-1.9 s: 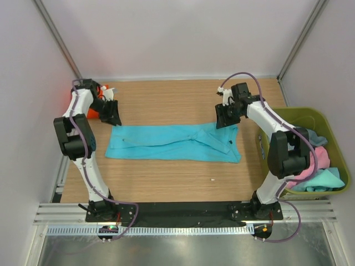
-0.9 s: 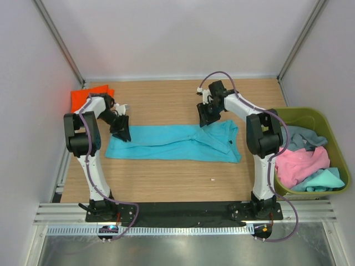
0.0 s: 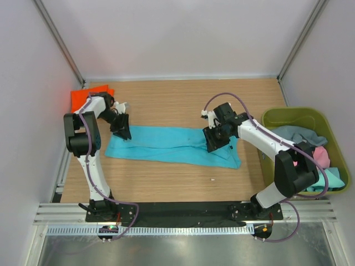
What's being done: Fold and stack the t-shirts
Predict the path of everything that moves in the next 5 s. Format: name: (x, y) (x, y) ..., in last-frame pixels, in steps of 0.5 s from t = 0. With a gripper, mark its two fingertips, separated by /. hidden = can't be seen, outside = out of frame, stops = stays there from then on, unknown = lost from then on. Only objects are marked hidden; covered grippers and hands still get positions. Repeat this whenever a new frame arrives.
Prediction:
robot's right gripper: (208, 151)/(214, 149) (207, 137)/(215, 134) (203, 143)/(209, 139) (204, 143)/(210, 139) (206, 147)/(207, 146) (202, 149)/(206, 146) (203, 149)/(208, 144) (204, 147)/(206, 146) (200, 146)/(200, 146) (196, 151)/(200, 146) (206, 149)/(209, 144)

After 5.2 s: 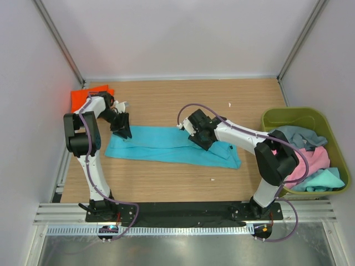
turquoise t-shirt: (177, 146) (177, 146) (177, 146) (177, 146) (177, 146) (177, 145) (175, 138) (173, 132) (170, 129) stops
robot's left gripper: (128, 138)/(132, 137) (128, 138)/(132, 137) (128, 138)/(132, 137) (128, 138)/(132, 137) (128, 138)/(132, 137) (127, 131)/(131, 131) (125, 137)/(129, 137) (123, 143)/(127, 143) (128, 127)/(135, 130) (127, 144)/(140, 151) (126, 153)/(140, 160)
robot's right gripper: (205, 148)/(208, 143) (204, 147)/(206, 143) (206, 149)/(207, 148) (202, 145)/(202, 145) (194, 156)/(199, 149) (209, 134)/(217, 131) (212, 137)/(222, 135) (199, 106)/(209, 104) (199, 102)/(209, 99) (203, 107)/(213, 107) (202, 106)/(212, 106)

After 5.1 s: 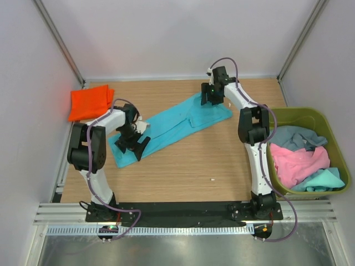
turquoise t-shirt: (170, 130) (175, 128) (179, 130) (182, 133) (189, 132) (190, 132) (190, 132) (190, 132) (190, 132) (190, 131) (190, 122)
robot's left gripper: (126, 154)/(140, 160) (138, 163)/(150, 175) (158, 172)/(167, 187) (176, 175)/(185, 191) (197, 174)/(201, 193) (167, 136)/(183, 142) (159, 176)/(171, 171) (166, 178)/(175, 172) (166, 182)/(172, 178) (172, 182)/(172, 182) (175, 150)/(175, 150)
robot's right gripper: (201, 105)/(211, 105) (196, 97)/(206, 96) (182, 92)/(192, 91) (180, 89)/(190, 88) (208, 62)/(221, 62) (212, 122)/(224, 129) (204, 174)/(214, 181) (203, 181)/(211, 188) (203, 179)/(208, 184) (205, 182)/(205, 182) (210, 152)/(210, 152)

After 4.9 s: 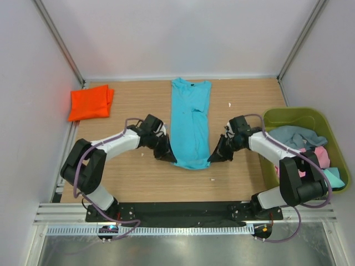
turquoise t-shirt: (190, 124) (191, 116) (190, 112) (190, 111) (190, 111) (190, 111) (188, 112) (187, 112) (187, 112) (187, 114) (187, 110)
robot's left gripper: (176, 161)/(176, 161) (178, 126)/(178, 126) (172, 110)/(174, 109) (162, 124)/(172, 120) (167, 140)/(175, 134) (173, 139)/(176, 137) (173, 137)/(173, 137) (175, 134)/(175, 134) (171, 125)/(171, 125) (169, 130)/(169, 130) (168, 95)/(174, 92)
robot's right gripper: (209, 161)/(209, 161) (211, 129)/(211, 129) (208, 109)/(210, 110) (211, 124)/(217, 131) (205, 139)/(211, 146) (205, 139)/(208, 142) (208, 131)/(208, 132) (208, 131)/(208, 131) (207, 125)/(208, 125) (209, 129)/(209, 129) (197, 89)/(201, 92)

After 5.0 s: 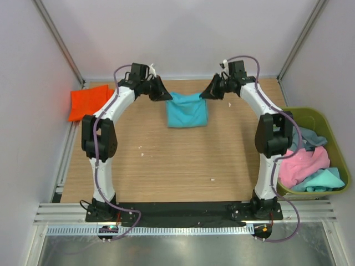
turquoise t-shirt: (187, 110) (186, 108) (186, 108) (182, 108) (164, 107) (126, 105) (111, 102) (100, 97) (95, 99) (92, 102) (92, 103)
robot's left gripper: (171, 99)/(172, 98) (160, 103)/(171, 99) (165, 111)/(173, 106) (173, 109)/(173, 109) (151, 99)/(151, 99) (117, 97)/(118, 97) (105, 92)/(105, 92) (93, 86)/(93, 86) (69, 84)/(86, 88) (107, 72)/(126, 75) (132, 84)/(151, 85)
robot's right gripper: (201, 97)/(201, 97) (196, 100)/(203, 106) (193, 107)/(200, 112) (193, 106)/(200, 112) (205, 104)/(218, 106) (215, 117)/(229, 117) (219, 117)/(234, 118) (223, 119)/(237, 122) (223, 119)/(236, 122) (226, 118)/(241, 119) (233, 104)/(251, 108)

